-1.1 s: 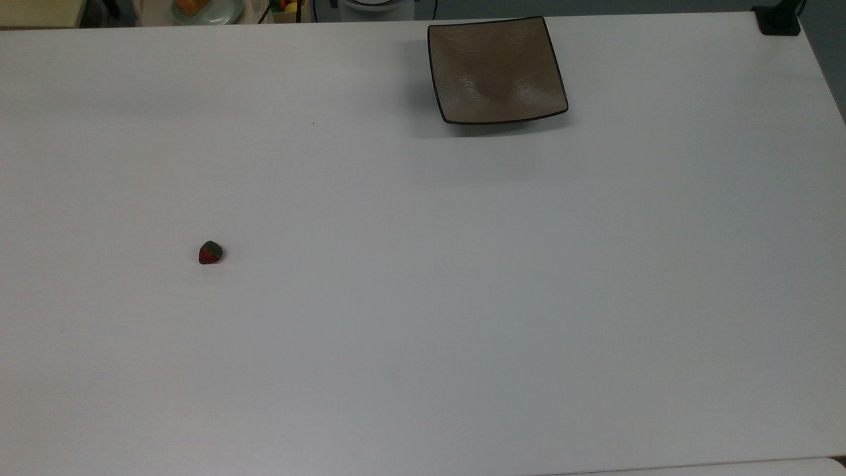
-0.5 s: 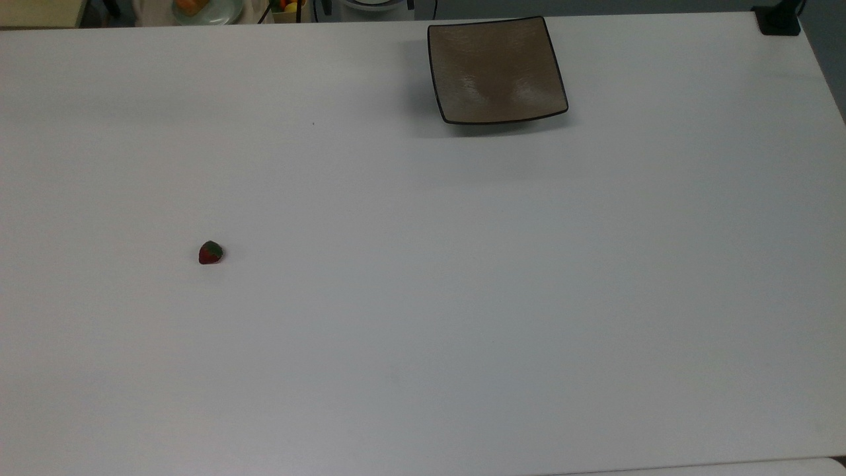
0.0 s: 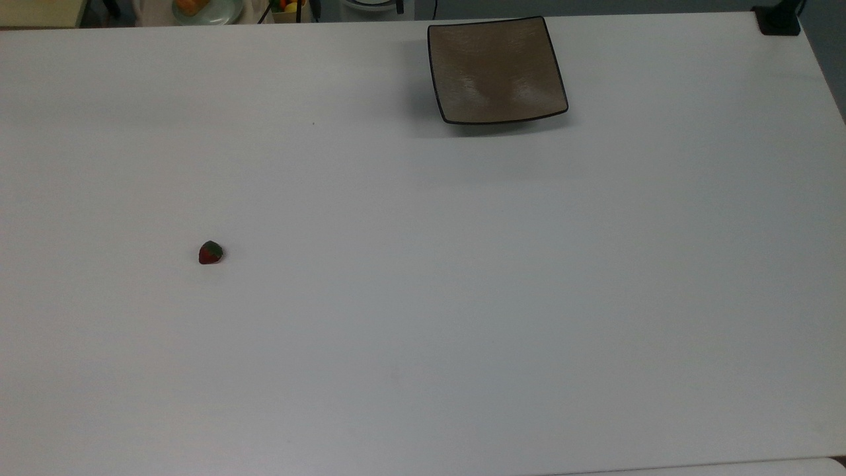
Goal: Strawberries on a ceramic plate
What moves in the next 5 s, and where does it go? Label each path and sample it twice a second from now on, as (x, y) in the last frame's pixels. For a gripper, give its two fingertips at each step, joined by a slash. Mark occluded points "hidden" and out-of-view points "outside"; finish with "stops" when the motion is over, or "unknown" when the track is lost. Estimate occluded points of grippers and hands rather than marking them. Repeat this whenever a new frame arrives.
gripper: (319, 13)/(395, 8) (290, 59)/(366, 58) (218, 127)/(290, 135) (164, 166)/(234, 176) (167, 218)/(234, 219) (169, 231)/(234, 228) (179, 243)/(235, 239) (188, 245)/(223, 242) (190, 253)/(224, 250) (195, 253)/(217, 250) (190, 244)/(212, 242)

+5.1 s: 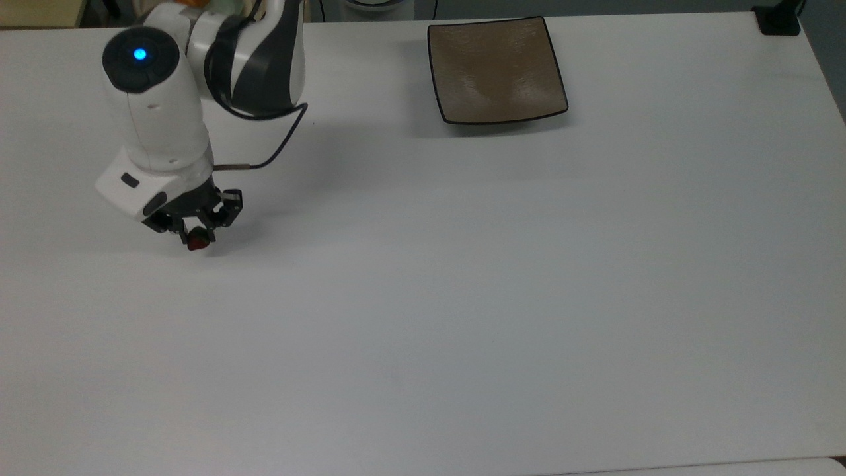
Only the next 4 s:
red strawberry: (198, 238) (230, 158) (305, 58) (386, 13) hidden hidden hidden hidden (481, 81)
gripper: (188, 237)/(210, 235) (214, 160)/(238, 157) (291, 50)/(316, 43) (375, 7)/outside (429, 13)/(448, 4) (459, 52)/(478, 46) (481, 79)/(499, 74) (477, 83)/(508, 75) (470, 83)/(525, 71)

